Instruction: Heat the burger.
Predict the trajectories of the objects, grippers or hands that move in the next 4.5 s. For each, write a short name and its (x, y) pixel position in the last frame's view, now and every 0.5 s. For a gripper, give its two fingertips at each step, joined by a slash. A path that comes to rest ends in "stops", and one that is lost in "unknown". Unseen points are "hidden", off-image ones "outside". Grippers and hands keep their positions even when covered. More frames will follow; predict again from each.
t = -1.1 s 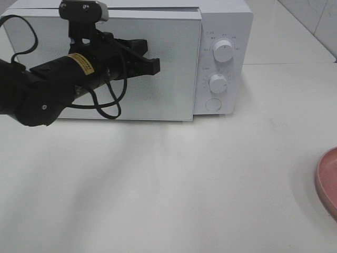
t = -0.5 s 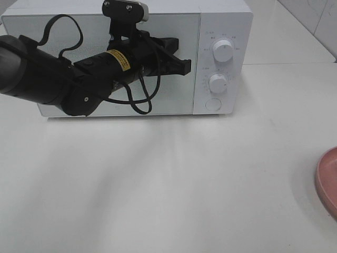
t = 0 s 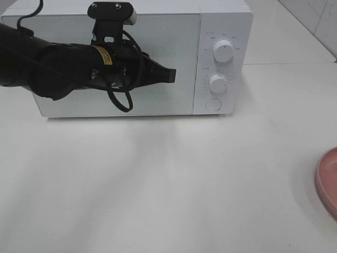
black robot gripper: (174, 76)/(148, 58) (146, 138)/(97, 120) (88, 143)/(30, 132) outside outside outside outside outside outside outside

